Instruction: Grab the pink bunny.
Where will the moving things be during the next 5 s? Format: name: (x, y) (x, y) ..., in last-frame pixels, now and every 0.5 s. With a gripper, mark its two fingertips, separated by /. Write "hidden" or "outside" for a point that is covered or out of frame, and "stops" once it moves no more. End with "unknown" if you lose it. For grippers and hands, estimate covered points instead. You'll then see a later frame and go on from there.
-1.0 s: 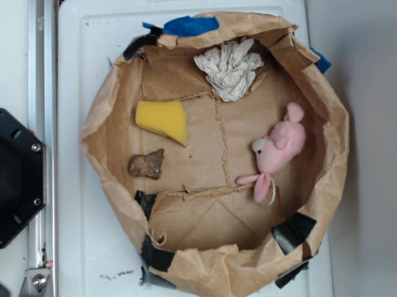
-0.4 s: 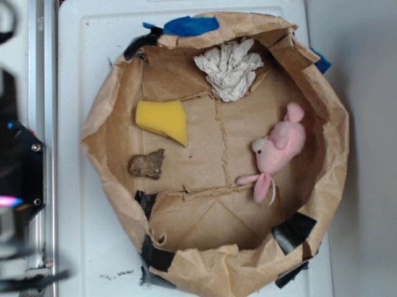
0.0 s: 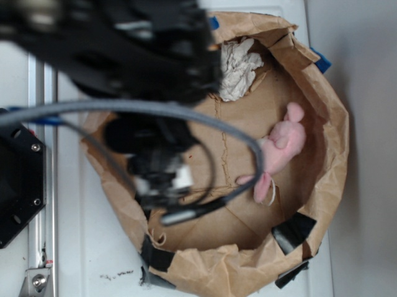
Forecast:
pink plush bunny: (278, 149) (278, 149) (278, 149) (278, 149) (278, 149) (278, 149) (278, 149) (278, 149) (279, 149) (268, 149) (250, 141)
robot's right gripper: (148, 86)/(169, 169) (195, 98)/(237, 161) (195, 97)/(237, 161) (207, 110)/(246, 164) (203, 122)/(240, 171) (211, 129)/(250, 175) (226, 138)/(269, 183) (252, 137)/(293, 179) (262, 127)/(301, 166) (269, 129)/(298, 161) (246, 133)/(269, 168)

